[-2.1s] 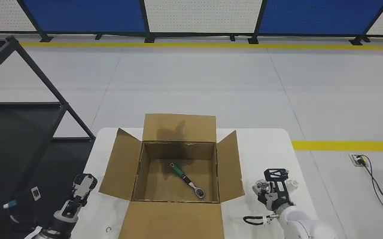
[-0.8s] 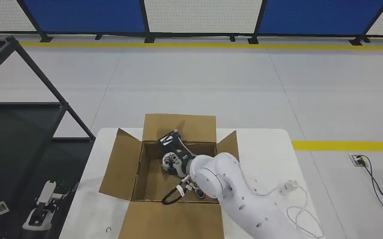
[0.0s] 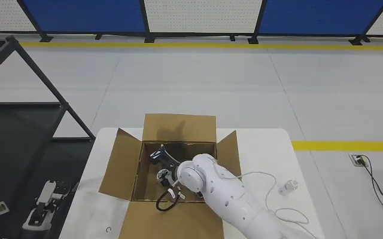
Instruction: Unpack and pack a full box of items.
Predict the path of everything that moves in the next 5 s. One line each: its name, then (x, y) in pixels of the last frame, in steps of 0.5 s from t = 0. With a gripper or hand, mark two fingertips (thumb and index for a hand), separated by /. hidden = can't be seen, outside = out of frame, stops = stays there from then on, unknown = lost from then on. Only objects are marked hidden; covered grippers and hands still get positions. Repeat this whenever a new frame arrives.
small white bottle: (288, 188) (288, 188) (288, 188) (288, 188) (288, 188) (288, 188) (288, 188) (287, 187) (270, 166) hidden hidden
robot's right gripper: (159, 180)/(168, 173) (155, 181)/(169, 169) (150, 181)/(171, 163) (159, 178)/(189, 152) (217, 174)/(261, 158) (275, 182)/(318, 189) (277, 179)/(315, 194) (282, 178)/(301, 186) (277, 160)/(285, 162) (220, 140)/(229, 138) (184, 150)/(190, 147)

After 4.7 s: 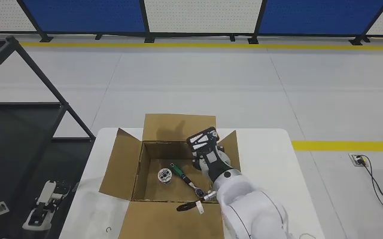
robot's left gripper: (60, 182)/(50, 183) (60, 182)/(50, 183) (60, 182)/(50, 183) (60, 182)/(50, 183) (60, 182)/(50, 183) (60, 182)/(50, 183) (60, 182)/(50, 183) (81, 175)/(79, 172) (96, 173)/(97, 172) (107, 172)/(109, 173) (133, 174)/(138, 176)
robot's right gripper: (195, 143)/(202, 140) (184, 156)/(190, 152) (189, 162)/(195, 159) (183, 163)/(196, 157) (181, 161)/(198, 152) (202, 153)/(243, 138) (224, 155)/(260, 144) (229, 159)/(256, 156) (211, 174)/(231, 163) (188, 175)/(208, 161) (179, 174)/(199, 165)

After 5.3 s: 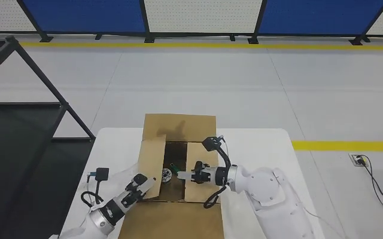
robot's left gripper: (144, 178)/(154, 179) (152, 184)/(165, 184) (153, 185)/(167, 184) (146, 178)/(156, 179) (108, 179)/(106, 178) (93, 185)/(92, 183) (106, 164)/(110, 160) (123, 140)/(125, 132) (126, 139)/(128, 129) (135, 128)/(139, 114) (138, 129)/(145, 115)
robot's right gripper: (177, 175)/(197, 168) (178, 176)/(197, 169) (178, 178)/(197, 170) (181, 181)/(196, 167) (201, 187)/(213, 171) (207, 203)/(221, 182) (205, 215)/(214, 189) (223, 227)/(230, 205) (220, 225)/(226, 205) (242, 203)/(242, 201) (243, 208)/(244, 207)

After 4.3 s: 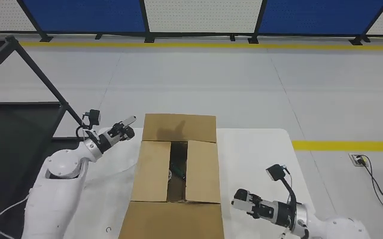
brown cardboard box: (177, 174) (178, 175) (178, 176) (179, 178) (181, 181) stops
robot's left gripper: (131, 130)/(134, 117) (137, 128)/(144, 114) (142, 130)/(150, 116) (146, 129)/(152, 120) (143, 134)/(147, 130) (142, 143)/(148, 144) (143, 150)/(150, 151) (144, 153)/(152, 154) (124, 141)/(122, 134) (119, 140)/(112, 131) (90, 163)/(72, 152)
robot's right gripper: (232, 204)/(236, 197) (244, 206)/(245, 206) (234, 214)/(241, 218) (232, 236)/(241, 236) (222, 238)/(226, 237) (221, 219)/(217, 218) (204, 176)/(204, 180) (205, 153)/(207, 162) (206, 154)/(209, 167) stops

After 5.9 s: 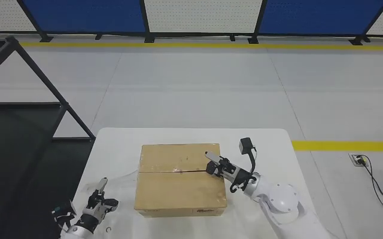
clear tape strip: (109, 183) (109, 183) (106, 177) (97, 163) (96, 150) (133, 153) (171, 167) (180, 173) (180, 174) stops
robot's left gripper: (112, 202)/(104, 178) (126, 185)/(108, 163) (104, 175)/(75, 159) (91, 159)/(53, 146) (104, 152)/(68, 138) (130, 152)/(101, 135) (164, 160)/(151, 141) (155, 166)/(139, 147) (146, 176)/(134, 157) (146, 180)/(136, 160) (148, 180)/(137, 161)
robot's right gripper: (207, 152)/(209, 165) (207, 152)/(209, 165) (207, 152)/(209, 165) (207, 152)/(209, 165) (207, 153)/(209, 165) (211, 154)/(213, 167) (216, 153)/(215, 167) (222, 153)/(220, 168) (219, 157)/(220, 173) (218, 159)/(219, 178) (218, 165)/(219, 184)

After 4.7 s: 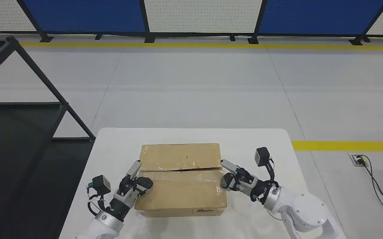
clear tape strip: (181, 176) (181, 177) (180, 177) (177, 175) (175, 171) (177, 166) (179, 165) (180, 164) (179, 165) (180, 167) (181, 168)
robot's left gripper: (148, 181)/(138, 161) (147, 181)/(136, 161) (146, 181)/(135, 162) (145, 180)/(132, 161) (143, 180)/(130, 160) (141, 179)/(127, 159) (143, 178)/(130, 157) (144, 176)/(130, 155) (146, 168)/(136, 144) (148, 169)/(140, 146) (149, 171)/(141, 147)
robot's right gripper: (222, 161)/(223, 180) (216, 165)/(218, 184) (216, 168)/(217, 171) (212, 164)/(212, 165) (202, 156)/(202, 156) (210, 145)/(210, 145) (220, 144)/(220, 144) (219, 144)/(219, 144) (217, 146)/(217, 147) (217, 148)/(217, 148) (221, 153)/(221, 153)

